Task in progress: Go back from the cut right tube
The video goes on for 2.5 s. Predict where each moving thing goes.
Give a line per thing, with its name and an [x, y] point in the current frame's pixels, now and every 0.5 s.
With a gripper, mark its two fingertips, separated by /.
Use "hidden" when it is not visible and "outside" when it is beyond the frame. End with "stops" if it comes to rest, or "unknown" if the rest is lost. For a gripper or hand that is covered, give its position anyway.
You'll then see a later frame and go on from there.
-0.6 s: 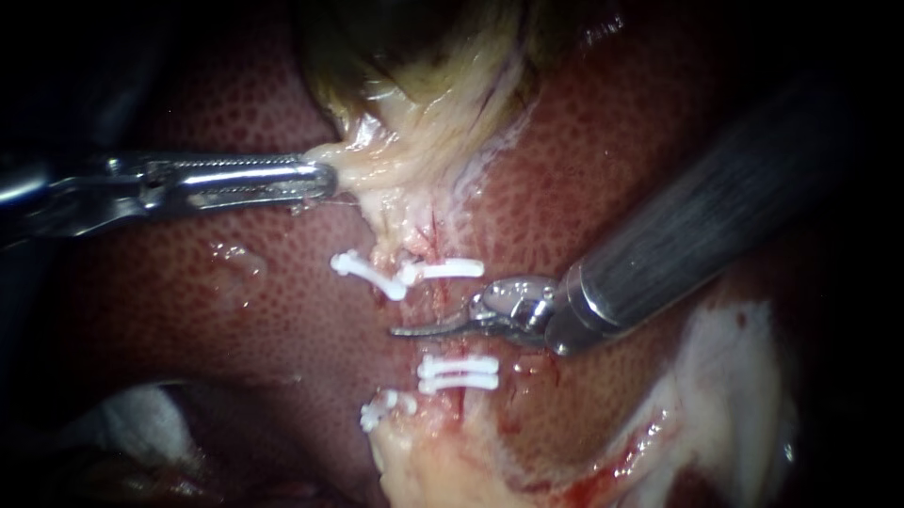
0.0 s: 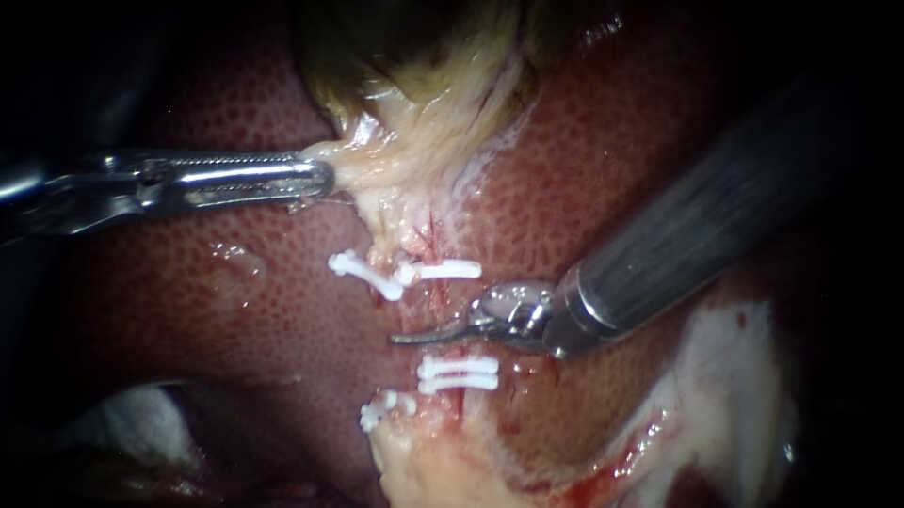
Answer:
left gripper: [332, 171]/[331, 188] [331, 171]/[329, 188] [328, 169]/[327, 185] [329, 168]/[328, 185] [376, 193]/[374, 207] [407, 196]/[405, 210]
right gripper: [391, 339]/[391, 341] [402, 335]/[405, 373] [488, 308]/[492, 368] [542, 258]/[552, 325] stops

